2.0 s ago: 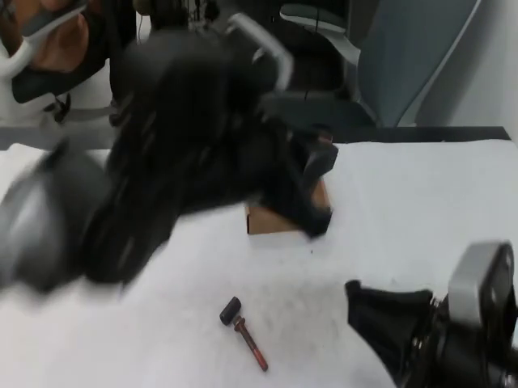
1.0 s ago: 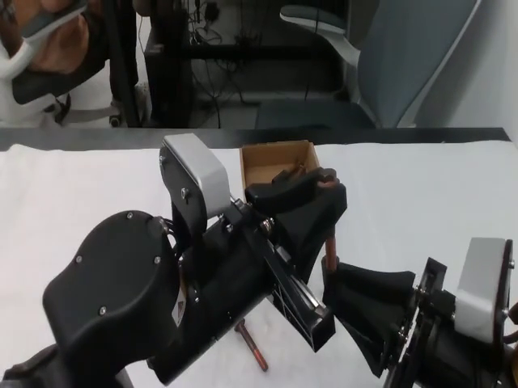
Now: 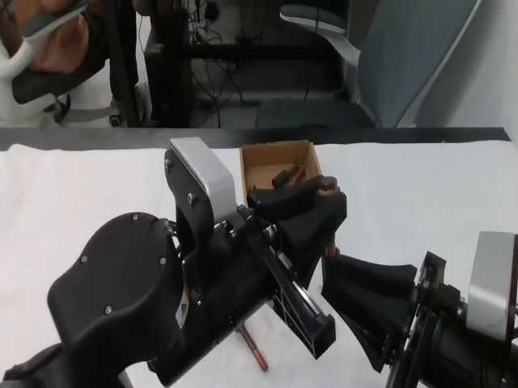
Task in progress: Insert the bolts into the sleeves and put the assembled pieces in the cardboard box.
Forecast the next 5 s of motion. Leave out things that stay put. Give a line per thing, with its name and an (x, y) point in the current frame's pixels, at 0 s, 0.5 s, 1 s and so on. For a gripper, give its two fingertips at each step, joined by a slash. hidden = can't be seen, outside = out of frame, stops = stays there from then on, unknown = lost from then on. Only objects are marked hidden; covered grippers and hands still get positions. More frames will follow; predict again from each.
rusty bolt: (329, 226) (342, 226) (328, 188) (303, 180) (284, 207) (287, 209) hidden hidden hidden hidden hidden
black sleeve: (331, 266) (342, 237) (330, 188) (306, 181) (287, 208) (288, 209) hidden hidden hidden hidden hidden
left gripper: (320, 181)/(342, 197) (285, 209)/(322, 235) (223, 255)/(257, 262) (204, 293)/(229, 279) (215, 326)/(239, 306) (222, 321)/(244, 297) (218, 324)/(241, 304) (215, 302)/(237, 293) (212, 300)/(236, 294) (221, 312)/(240, 302) (219, 311)/(234, 302)
right gripper: (338, 259)/(326, 283) (346, 226)/(336, 248) (331, 176)/(324, 197) (307, 170)/(300, 187) (288, 198)/(279, 206) (312, 221)/(291, 232) (291, 246)/(274, 258) (287, 251)/(270, 263) (285, 248)/(265, 259) (278, 232)/(259, 228) (291, 217)/(270, 208)

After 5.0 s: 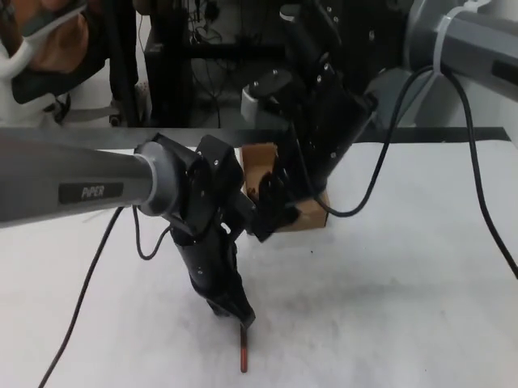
rusty bolt: (244, 340) (244, 340) (242, 341) (216, 351) (210, 354) (210, 354) (225, 321) (250, 267) (276, 213) (288, 198) (292, 209)
black sleeve: (225, 306) (149, 227) (144, 266) (142, 262) (141, 261) (140, 261) (160, 263) (194, 267) (228, 272) (260, 271) (292, 267)
left gripper: (219, 311)/(234, 302) (142, 233)/(155, 224) (138, 271)/(150, 263) (136, 267)/(147, 258) (135, 266)/(146, 257) (135, 266)/(145, 257) (154, 264)/(166, 260) (188, 263)/(201, 266) (221, 262)/(237, 272) (253, 259)/(270, 272) (284, 255)/(303, 267)
right gripper: (291, 217)/(270, 208) (281, 283)/(257, 277) (257, 322)/(234, 310) (234, 340)/(208, 325) (221, 344)/(200, 334) (215, 337)/(197, 332) (228, 302)/(212, 303) (252, 250)/(240, 260) (276, 199)/(267, 217) (288, 182)/(280, 203) (293, 188)/(283, 208)

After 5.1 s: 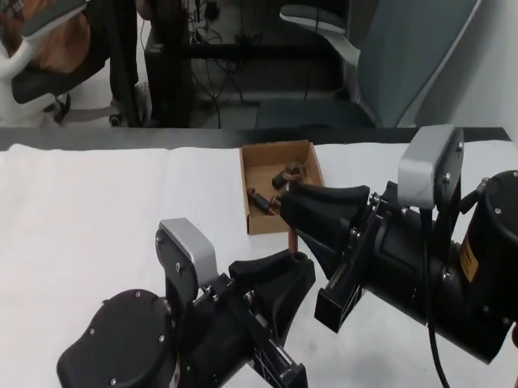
rusty bolt: (293, 211) (293, 207) (284, 231) (289, 215) (302, 181) (291, 196) stops
black sleeve: (299, 266) (294, 241) (287, 238) (289, 207) (297, 174) (278, 196) stops
left gripper: (290, 255)/(309, 266) (285, 229)/(306, 243) (278, 226)/(298, 237) (281, 195)/(298, 200) (288, 146)/(306, 147) (266, 116)/(291, 113) outside outside (7, 134)/(20, 147) (32, 178)/(44, 190) (66, 248)/(77, 258)
right gripper: (294, 189)/(284, 209) (295, 186)/(285, 205) (318, 163)/(299, 190) (386, 187)/(348, 215) (424, 302)/(381, 323) (409, 306)/(383, 325) outside outside outside outside outside

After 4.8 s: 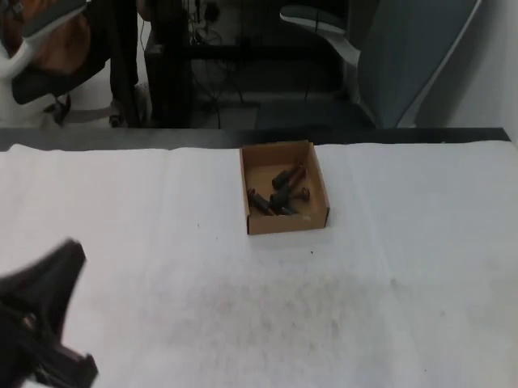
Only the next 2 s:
left gripper: (69, 242)/(80, 252) (61, 257)/(72, 266) (55, 269)/(66, 277) stops

